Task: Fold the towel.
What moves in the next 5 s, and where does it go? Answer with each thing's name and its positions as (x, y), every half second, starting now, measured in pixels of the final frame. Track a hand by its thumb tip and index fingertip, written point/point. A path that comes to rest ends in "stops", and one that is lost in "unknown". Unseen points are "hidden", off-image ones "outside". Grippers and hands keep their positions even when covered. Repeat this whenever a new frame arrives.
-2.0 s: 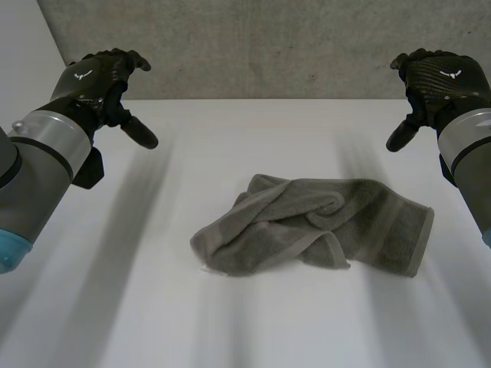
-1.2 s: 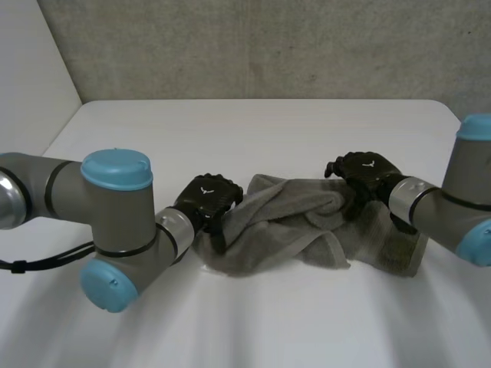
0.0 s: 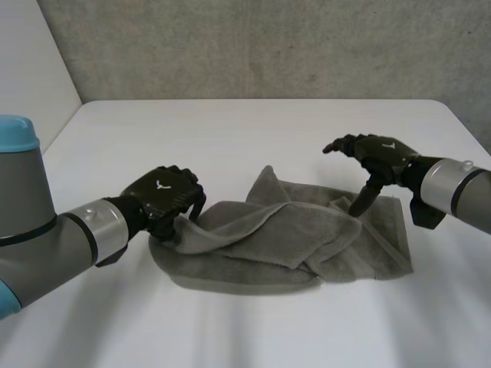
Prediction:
grey towel: (284, 236) (284, 198) (284, 161) (265, 135) (242, 152) (245, 188) (236, 197) (231, 204) stops
left black robot hand: (173, 239)/(193, 219) (169, 179)/(188, 160) (165, 119)/(183, 102) (154, 115)/(170, 99) (139, 178)/(154, 162) (130, 197)/(145, 179) (115, 202)/(136, 177) (105, 236)/(136, 200) (107, 255)/(137, 207) (111, 268)/(138, 210) (112, 274)/(140, 213)
right black robot hand: (353, 213)/(325, 151) (359, 151)/(335, 105) (365, 89)/(346, 60) (355, 91)/(340, 74) (337, 181)/(322, 165) (342, 229)/(325, 206) (351, 237)/(333, 206) (368, 252)/(346, 217) (370, 247)/(354, 225) (377, 231)/(368, 220) (400, 207)/(392, 199)

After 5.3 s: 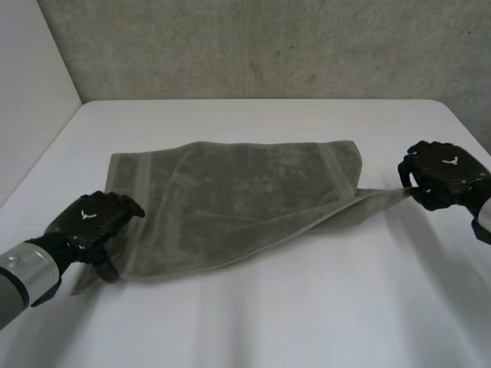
grey towel: (229, 205) (229, 207) (229, 208) (230, 205) (252, 202) (256, 203) (258, 197) (260, 195) (255, 199) stops
left black robot hand: (113, 278)/(142, 215) (117, 290)/(143, 238) (121, 295)/(142, 257) (121, 276)/(136, 258) (110, 228)/(126, 214) (125, 191)/(140, 181) (143, 176)/(154, 164) (148, 182)/(159, 158) (147, 183)/(162, 141) (152, 232)/(173, 184) (153, 230)/(170, 179)
right black robot hand: (414, 193)/(407, 186) (411, 198)/(404, 191) (409, 202)/(402, 195) (409, 202)/(402, 195) (459, 172)/(451, 165) (434, 149)/(426, 142) (401, 143)/(392, 131) (393, 147)/(384, 130) (396, 136)/(379, 71) (407, 219)/(386, 186) (407, 210)/(398, 199)

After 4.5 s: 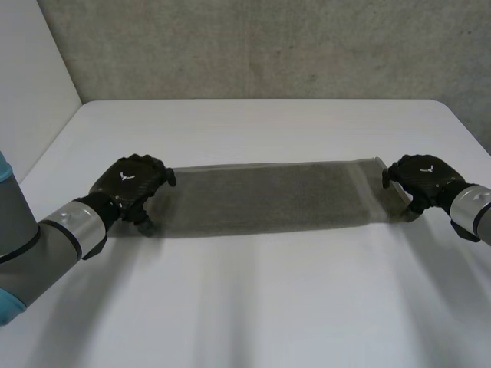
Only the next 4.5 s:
grey towel: (255, 199) (255, 199) (255, 199) (303, 201) (295, 205) (286, 208) (283, 209) (279, 214) (269, 216) (261, 215)
left black robot hand: (152, 232)/(173, 184) (153, 230)/(170, 179) (150, 227)/(169, 176) (146, 219)/(165, 167) (143, 214)/(160, 161) (158, 214)/(178, 160) (204, 228)/(224, 178) (209, 230)/(225, 179) (201, 207)/(216, 152) (209, 189)/(222, 133)
right black robot hand: (407, 219)/(386, 186) (407, 210)/(398, 199) (413, 222)/(400, 200) (473, 176)/(465, 161) (295, 153)/(276, 129) (335, 202)/(310, 149) (358, 235)/(336, 199) (347, 214)/(326, 189) (286, 199)/(264, 172) (234, 203)/(216, 181)

